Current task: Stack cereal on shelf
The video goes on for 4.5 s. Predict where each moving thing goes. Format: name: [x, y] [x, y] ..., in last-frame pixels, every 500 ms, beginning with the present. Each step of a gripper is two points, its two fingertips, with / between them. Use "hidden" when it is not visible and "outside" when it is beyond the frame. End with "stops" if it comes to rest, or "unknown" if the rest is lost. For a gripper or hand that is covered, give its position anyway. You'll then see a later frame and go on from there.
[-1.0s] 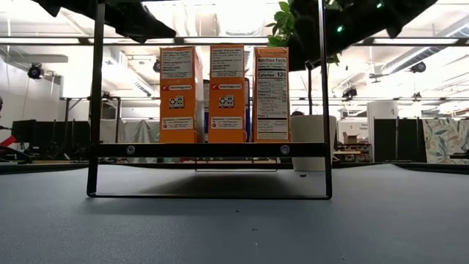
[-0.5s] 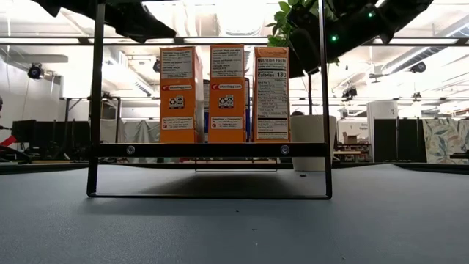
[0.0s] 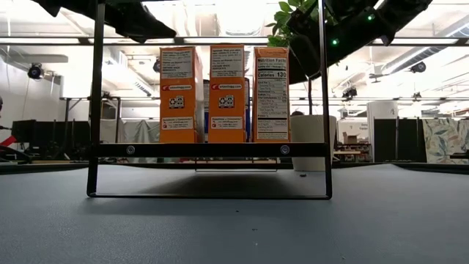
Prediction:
robot's left gripper: [175, 36]/[175, 36] [175, 35]/[175, 35] [175, 35]/[175, 35] [175, 35]/[175, 35] [156, 30]/[156, 30] [138, 24]/[138, 24] [137, 43]/[137, 43] [136, 56]/[136, 56] [136, 57]/[136, 57] [132, 69]/[132, 69]
robot's right gripper: [267, 82]/[267, 82] [269, 82]/[269, 82] [267, 72]/[267, 72] [267, 58]/[267, 58] [285, 56]/[285, 56] [325, 57]/[325, 57] [348, 45]/[348, 45] [355, 44]/[355, 44] [356, 43]/[356, 43] [366, 34]/[366, 34]

